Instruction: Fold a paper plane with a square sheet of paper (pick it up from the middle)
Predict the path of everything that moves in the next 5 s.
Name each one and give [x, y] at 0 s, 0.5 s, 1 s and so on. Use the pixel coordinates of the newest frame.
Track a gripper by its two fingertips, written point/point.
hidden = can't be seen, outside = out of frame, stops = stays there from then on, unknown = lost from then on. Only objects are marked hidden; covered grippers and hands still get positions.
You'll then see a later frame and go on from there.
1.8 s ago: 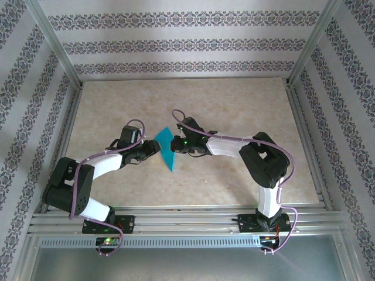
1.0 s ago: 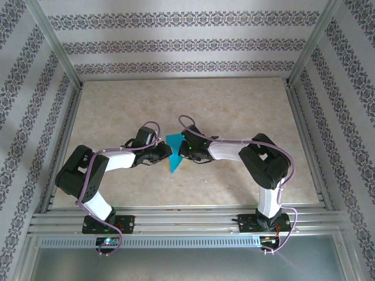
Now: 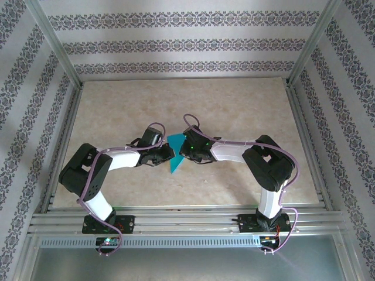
blue folded paper: [176, 150] [178, 150] [178, 150] [185, 148] [190, 148] [192, 149] [192, 149] [192, 149] [193, 148] [184, 146] [174, 145]
robot's left gripper: [173, 156]/[174, 155] [174, 156]/[174, 156] [174, 156]/[174, 156] [174, 150]/[177, 150] [178, 154]/[185, 158] [182, 158]/[189, 164] [184, 156]/[189, 161] [184, 156]/[189, 160] [183, 153]/[190, 160] [155, 133]/[168, 136] [155, 140]/[165, 138]
robot's right gripper: [182, 153]/[184, 153] [184, 147]/[188, 149] [183, 149]/[185, 150] [190, 148]/[190, 148] [195, 148]/[195, 148] [196, 149]/[196, 149] [196, 149]/[196, 149] [195, 150]/[195, 150] [196, 149]/[196, 149] [182, 132]/[183, 133] [172, 137]/[173, 137]

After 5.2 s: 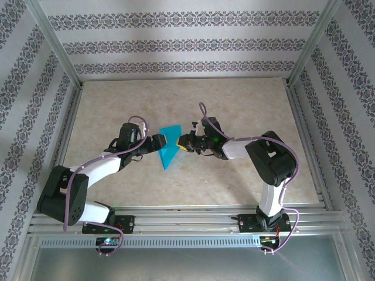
blue folded paper: [169, 145] [172, 148] [173, 147] [173, 147] [175, 149] [175, 149] [176, 149] [176, 149] [176, 149] [175, 148] [172, 148]
robot's left gripper: [157, 143]/[166, 140] [158, 145]/[164, 143] [163, 155]/[168, 150] [169, 152]/[174, 148] [172, 153]/[175, 150] [173, 153]/[175, 151] [173, 153]/[175, 150] [162, 149]/[167, 146] [171, 154]/[174, 152] [169, 156]/[172, 155] [167, 156]/[169, 155]
robot's right gripper: [177, 143]/[177, 144] [180, 147]/[180, 147] [180, 146]/[180, 147] [180, 147]/[180, 147] [179, 146]/[181, 149] [177, 151]/[180, 154] [178, 154]/[178, 154] [178, 155]/[179, 155] [178, 154]/[179, 155] [177, 153]/[179, 155] [175, 150]/[178, 152]

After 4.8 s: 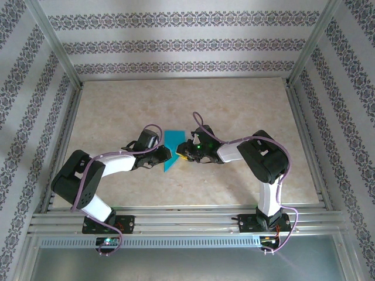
blue folded paper: [173, 148] [171, 148] [171, 148] [181, 151] [183, 154] [184, 157] [185, 157] stops
robot's left gripper: [168, 156]/[170, 156] [166, 156]/[168, 155] [165, 157]/[167, 156] [173, 159]/[175, 159] [176, 161]/[178, 162] [171, 160]/[176, 161] [177, 161]/[184, 170] [176, 156]/[181, 169] [177, 160]/[181, 173] [178, 156]/[181, 166] [178, 156]/[181, 164]
robot's right gripper: [176, 152]/[179, 154] [174, 147]/[177, 150] [175, 146]/[178, 149] [192, 134]/[197, 137] [180, 141]/[183, 142] [180, 145]/[181, 146] [181, 145]/[182, 146] [183, 144]/[184, 145] stops

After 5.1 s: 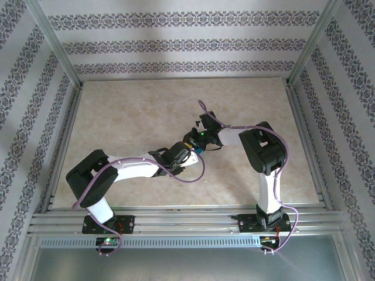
robot's left gripper: [178, 157]/[180, 164] [177, 155]/[180, 163] [177, 155]/[179, 160] [179, 160]/[180, 161] [183, 162]/[184, 162] [189, 164]/[189, 165] stops
robot's right gripper: [184, 143]/[185, 144] [184, 143]/[186, 144] [184, 143]/[186, 144] [185, 138]/[189, 142] [213, 119]/[219, 126] [217, 140]/[225, 146] [203, 152]/[211, 155] [196, 149]/[205, 151] stops

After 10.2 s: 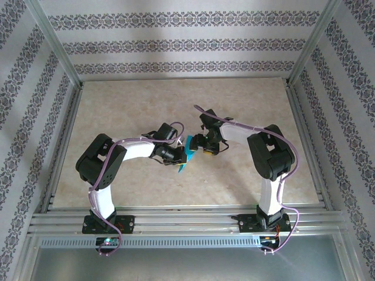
robot's left gripper: [186, 162]/[186, 162] [186, 161]/[186, 161] [185, 162]/[186, 162] [185, 161]/[185, 161] [185, 161]/[185, 161] [185, 161]/[185, 161] [185, 161]/[185, 161] [184, 161]/[186, 160] [181, 164]/[183, 163] [176, 163]/[180, 161] [184, 161]/[186, 160]
robot's right gripper: [193, 151]/[206, 154] [195, 148]/[204, 151] [190, 149]/[194, 150] [192, 154]/[195, 154] [187, 151]/[189, 151] stops

